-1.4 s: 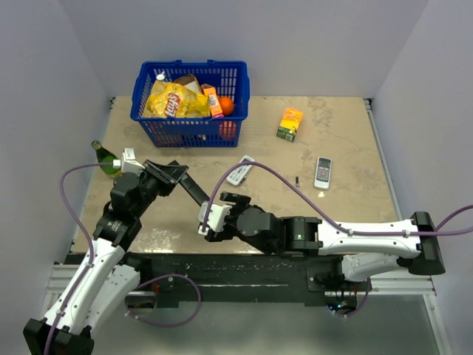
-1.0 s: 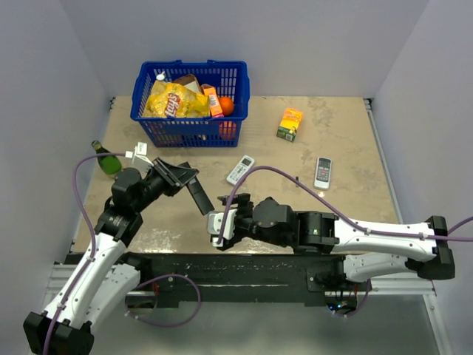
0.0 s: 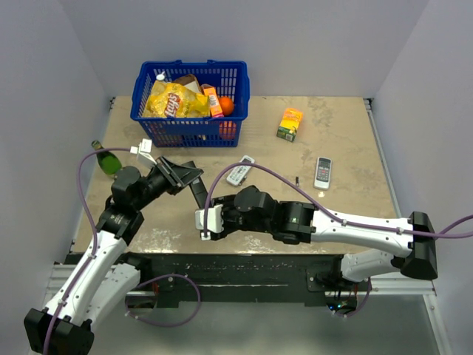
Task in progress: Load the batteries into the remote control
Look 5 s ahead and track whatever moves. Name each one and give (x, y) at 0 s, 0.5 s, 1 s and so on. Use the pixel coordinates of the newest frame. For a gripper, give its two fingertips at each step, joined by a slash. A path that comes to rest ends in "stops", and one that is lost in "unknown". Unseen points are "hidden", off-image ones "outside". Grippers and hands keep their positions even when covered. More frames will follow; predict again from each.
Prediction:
robot's right gripper: (209, 219)/(209, 203) (206, 216)/(206, 203) (205, 214)/(204, 203) (204, 212)/(203, 202) (202, 213)/(201, 203) (202, 211)/(201, 202) (200, 207)/(199, 198) (206, 199)/(212, 173) (221, 192)/(242, 168) (203, 209)/(224, 191) (190, 200)/(205, 189)

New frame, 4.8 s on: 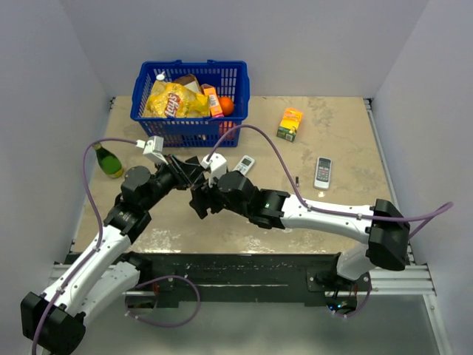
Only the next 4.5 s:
black remote control: (199, 183) (201, 184) (209, 185) (242, 189) (280, 194) (279, 203) (275, 200) stops
robot's left gripper: (202, 166)/(204, 165) (202, 167)/(205, 166) (190, 166)/(206, 165) (153, 154)/(179, 154) (132, 164)/(161, 163) (132, 167)/(161, 166) (128, 168)/(158, 166) (111, 172)/(141, 166) (93, 182)/(121, 171) (92, 183)/(120, 172)
robot's right gripper: (191, 202)/(209, 188) (194, 196)/(204, 189) (202, 197)/(211, 189) (240, 195)/(250, 189) (277, 202)/(288, 200) (274, 211)/(284, 209) (266, 208)/(286, 205) (291, 172)/(318, 174) (361, 167)/(389, 178) (371, 177)/(398, 188)

